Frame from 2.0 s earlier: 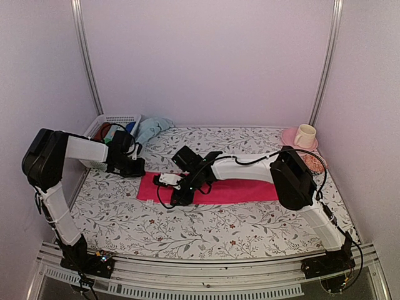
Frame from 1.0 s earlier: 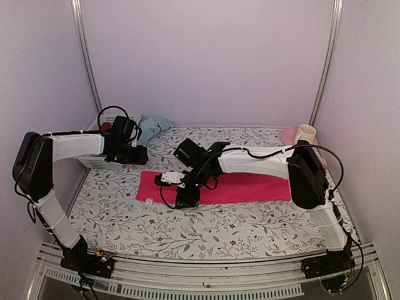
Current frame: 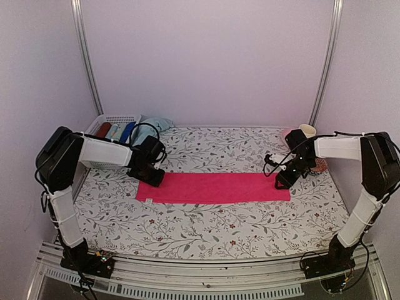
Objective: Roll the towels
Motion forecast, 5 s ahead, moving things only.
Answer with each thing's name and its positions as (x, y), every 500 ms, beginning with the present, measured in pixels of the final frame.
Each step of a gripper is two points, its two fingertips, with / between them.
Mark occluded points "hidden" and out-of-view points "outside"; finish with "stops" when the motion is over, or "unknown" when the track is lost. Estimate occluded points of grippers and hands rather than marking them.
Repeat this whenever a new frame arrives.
pink towel: (213, 188) (210, 186) (209, 186) (209, 186) (209, 185) (209, 182) (209, 179) (209, 178) (209, 178) (215, 177) (231, 175)
robot's left gripper: (154, 180)/(158, 182) (150, 179)/(155, 181) (142, 176)/(155, 181) (153, 174)/(160, 177) (152, 173)/(160, 176) (144, 167)/(161, 173) (135, 173)/(155, 179) (146, 179)/(164, 186) (148, 178)/(166, 185) (146, 175)/(165, 183) (146, 174)/(165, 182)
robot's right gripper: (276, 188)/(281, 181) (276, 186)/(282, 179) (272, 168)/(278, 160) (264, 172)/(267, 168) (263, 171)/(268, 167) (260, 163)/(270, 156) (276, 169)/(288, 165) (274, 175)/(284, 173) (269, 173)/(276, 172) (274, 172)/(274, 172) (295, 152)/(295, 152)

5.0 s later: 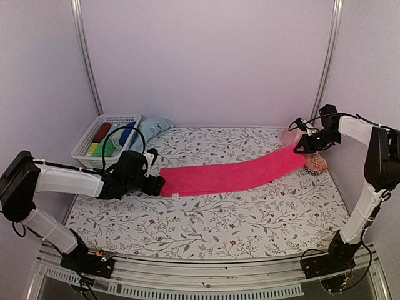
pink towel: (233, 174) (220, 174) (206, 175) (200, 177) (198, 177) stops
robot's left gripper: (146, 174)/(165, 182) (145, 174)/(166, 183) (135, 170)/(157, 176) (133, 169)/(154, 174) (133, 169)/(155, 175) (134, 171)/(155, 176) (135, 172)/(156, 177) (165, 161)/(175, 163) (172, 180)/(177, 180) (166, 182)/(169, 182) (160, 161)/(171, 163)
robot's right gripper: (294, 151)/(294, 151) (251, 146)/(251, 146) (208, 155)/(209, 155) (187, 164)/(187, 164) (181, 161)/(181, 161) (178, 169)/(179, 169) (171, 169)/(174, 168) (216, 141)/(218, 140) (214, 167)/(215, 167) (217, 168)/(219, 168) (217, 160)/(219, 159)

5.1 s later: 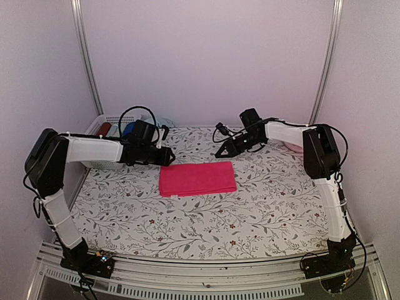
pink towel: (198, 179) (197, 179) (196, 179) (196, 179) (196, 179) (196, 179) (196, 179) (196, 179) (197, 178) (216, 178) (234, 179)
robot's left gripper: (166, 157)/(174, 159) (167, 171)/(174, 172) (163, 169)/(176, 171) (159, 155)/(173, 157) (169, 184)/(174, 186) (169, 187)/(173, 188) (162, 182)/(176, 185) (144, 161)/(165, 166) (137, 172)/(158, 179) stops
robot's right gripper: (216, 156)/(218, 156) (219, 164)/(221, 163) (220, 161)/(224, 160) (222, 148)/(225, 145) (220, 181)/(221, 180) (228, 188)/(229, 188) (227, 179)/(229, 178) (223, 162)/(233, 148) (224, 164)/(235, 149) (250, 170)/(262, 154) (254, 171)/(264, 152)

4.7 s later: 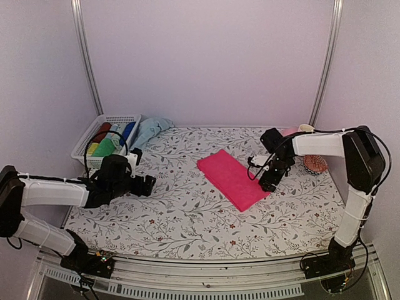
pink towel: (234, 179) (234, 179) (234, 179) (232, 171) (236, 168) (236, 167) (236, 167) (236, 167) (236, 169) (233, 174) (231, 180)
robot's left gripper: (134, 174)/(155, 180) (136, 174)/(156, 181) (137, 173)/(157, 180) (136, 172)/(156, 179) (167, 173)/(183, 191) (221, 176)/(223, 198) (226, 189)/(223, 202) (226, 187)/(224, 197) (225, 192)/(225, 192) (220, 201)/(220, 201) (219, 208)/(219, 208)
robot's right gripper: (263, 189)/(273, 172) (238, 147)/(249, 128) (224, 159)/(234, 142) (227, 149)/(240, 134) (243, 144)/(258, 131) (263, 155)/(274, 134) (266, 170)/(276, 149) (266, 169)/(276, 148) (267, 172)/(276, 150) (270, 201)/(270, 171) (252, 216)/(248, 194)

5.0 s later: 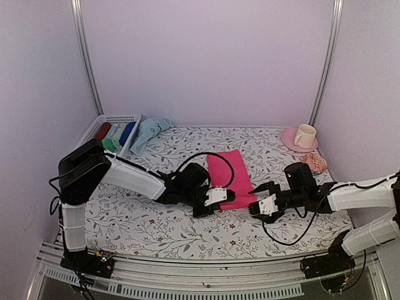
robot's left gripper: (219, 208)/(219, 208) (216, 205)/(216, 205) (215, 205)/(215, 205) (213, 207)/(213, 207) (212, 209)/(212, 213) (216, 203)/(217, 225) (228, 207)/(226, 228) (228, 211)/(228, 219) (237, 202)/(237, 202) (238, 209)/(238, 209) (229, 200)/(231, 208)
robot's right gripper: (253, 217)/(249, 194) (250, 212)/(249, 195) (249, 208)/(249, 201) (249, 208)/(249, 207) (249, 206)/(249, 205) (250, 208)/(250, 208) stops

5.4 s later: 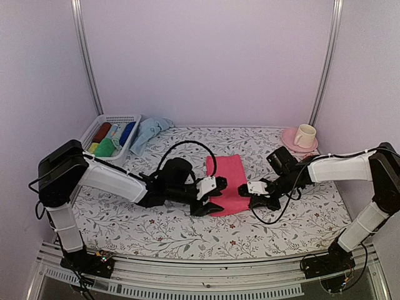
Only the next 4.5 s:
robot's left gripper: (221, 196)/(223, 210) (219, 208)/(220, 225) (222, 210)/(222, 215) (221, 219)/(221, 219) (220, 220)/(219, 228) (218, 221)/(218, 228) (218, 222)/(218, 228) (219, 224)/(219, 224) (218, 215)/(218, 215) (215, 212)/(215, 212)
robot's right gripper: (250, 207)/(250, 207) (252, 209)/(252, 209) (252, 210)/(252, 209) (253, 211)/(253, 211) (254, 214)/(254, 214) (253, 212)/(253, 212) (254, 212)/(254, 212) (254, 213)/(254, 212) (251, 207)/(251, 207) (250, 205)/(250, 205)

